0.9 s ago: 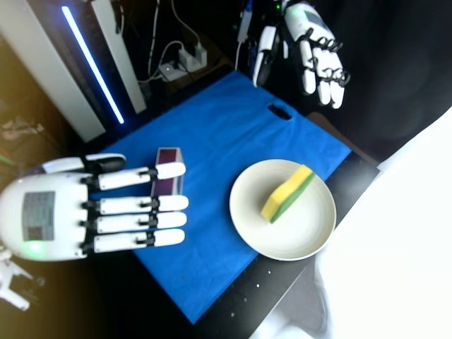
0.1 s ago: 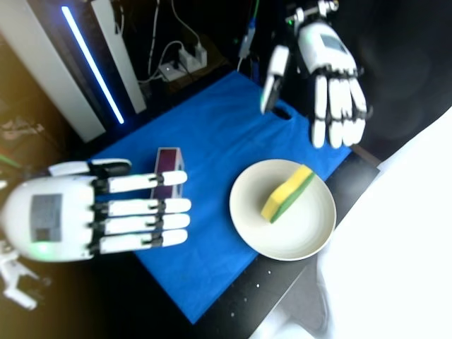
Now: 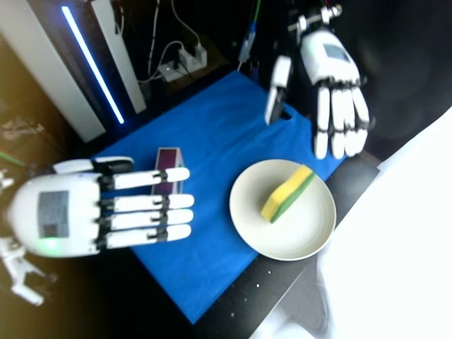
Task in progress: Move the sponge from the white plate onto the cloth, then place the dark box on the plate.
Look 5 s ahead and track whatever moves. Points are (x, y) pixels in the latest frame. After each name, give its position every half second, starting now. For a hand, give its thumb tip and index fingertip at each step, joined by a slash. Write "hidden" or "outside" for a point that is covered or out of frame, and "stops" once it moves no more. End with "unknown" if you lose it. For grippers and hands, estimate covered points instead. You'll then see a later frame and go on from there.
yellow and green sponge: (287, 194) (287, 194) (285, 186) (272, 149) (255, 127) (237, 118) (234, 117) stops
dark purple box: (168, 182) (168, 182) (168, 182) (168, 182) (168, 182) (168, 182) (168, 182) (168, 182) (168, 182) (166, 183) (178, 157)
left robot hand: (133, 163)/(189, 173) (135, 167)/(188, 176) (137, 169)/(188, 175) (139, 168)/(188, 174) (139, 166)/(187, 173) (139, 162)/(186, 171) (133, 149)/(185, 162) (126, 147)/(192, 151) (138, 155)/(203, 162) (144, 175)/(190, 183) (155, 160)/(198, 164)
right robot hand: (268, 123)/(321, 157) (269, 156)/(314, 194) (284, 167)/(307, 190) (282, 133)/(294, 151) (266, 112)/(275, 130) (246, 106)/(251, 124) (228, 101)/(248, 135) (219, 88)/(246, 111) (213, 79)/(253, 96) (216, 79)/(259, 89) (217, 79)/(261, 88)

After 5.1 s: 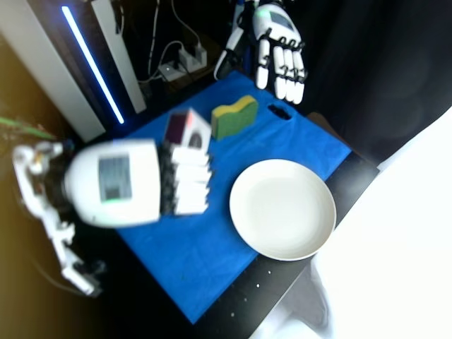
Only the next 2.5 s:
dark purple box: (182, 150) (229, 153) (254, 173) (274, 193) (289, 194) (289, 194)
left robot hand: (158, 154)/(203, 156) (210, 151)/(255, 149) (236, 169)/(279, 171) (254, 184)/(303, 194) (240, 162)/(319, 183) (133, 127)/(176, 136)
right robot hand: (217, 79)/(261, 88) (216, 79)/(263, 85) (212, 79)/(258, 87) (209, 80)/(254, 89) (213, 73)/(266, 82) (223, 40)/(315, 55)

